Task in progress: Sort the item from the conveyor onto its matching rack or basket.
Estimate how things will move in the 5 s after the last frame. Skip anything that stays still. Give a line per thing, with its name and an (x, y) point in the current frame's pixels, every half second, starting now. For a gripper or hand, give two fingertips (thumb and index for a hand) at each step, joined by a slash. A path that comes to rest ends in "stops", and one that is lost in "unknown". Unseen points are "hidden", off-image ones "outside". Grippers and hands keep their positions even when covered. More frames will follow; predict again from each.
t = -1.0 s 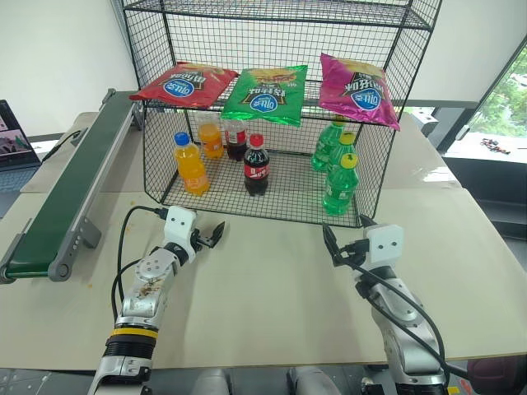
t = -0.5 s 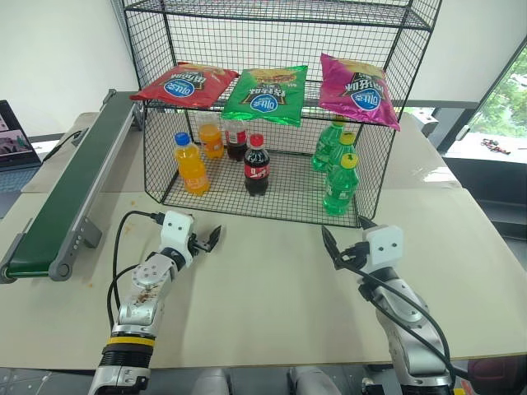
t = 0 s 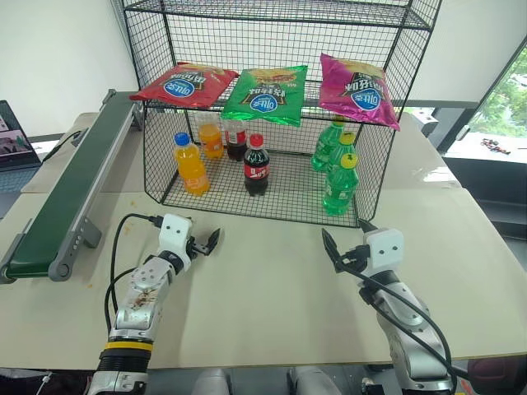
green chip bag: (266, 95) (266, 95) (209, 44) (75, 71) (108, 117) (95, 140) (84, 162) (68, 187) (51, 221) (39, 258) (51, 227)
left gripper: (189, 218)/(220, 228) (188, 214)/(219, 224) (188, 214)/(219, 224) (187, 214)/(218, 225) (180, 214)/(209, 223) (132, 222)/(159, 227) (22, 260)/(34, 268) (1, 254)/(18, 278) (1, 256)/(20, 283) (5, 271)/(15, 289) (16, 205)/(23, 218)
right gripper: (323, 228)/(358, 218) (323, 225)/(359, 216) (322, 225)/(359, 215) (320, 224)/(356, 214) (315, 223)/(351, 211) (296, 222)/(325, 198) (250, 237)/(259, 191) (235, 240)/(238, 188) (233, 240)/(236, 186) (231, 237)/(235, 185) (248, 203)/(266, 163)
human hand: outside (264, 95)/(279, 128) (148, 12)/(155, 24) (63, 70)/(63, 80) (92, 115)/(102, 129) outside outside outside outside outside outside

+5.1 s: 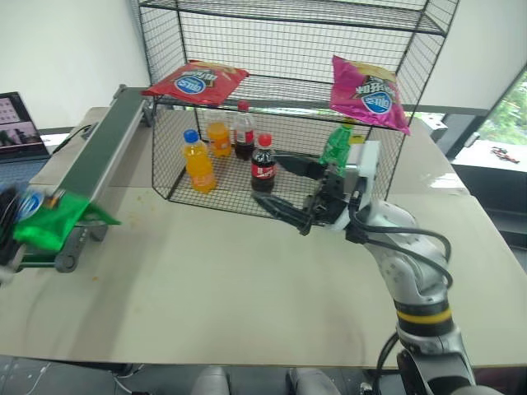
green chip bag: (54, 218) (240, 58) (296, 86) (290, 94) (286, 95) (274, 57) (271, 55) (273, 72) (276, 90) (285, 94) (290, 92)
red chip bag: (197, 82) (200, 81) (204, 90) (203, 84) (202, 79) (203, 80) (205, 80) (209, 81) stops
left gripper: (18, 188)/(25, 200) (227, 6)/(232, 18) (291, 45)/(292, 55) (284, 56)/(286, 65) (280, 58)/(283, 67) (268, 10)/(272, 20) (268, 13)/(272, 24) (270, 43)/(274, 52) (272, 72)/(275, 80) (281, 83)/(284, 89) (288, 90)/(292, 97)
right gripper: (252, 195)/(273, 157) (299, 153)/(343, 134) (311, 141)/(361, 123) (308, 138)/(357, 121) (304, 136)/(353, 118) (303, 136)/(352, 120) (303, 136)/(352, 119) (302, 136)/(352, 119) (301, 136)/(351, 119) stops

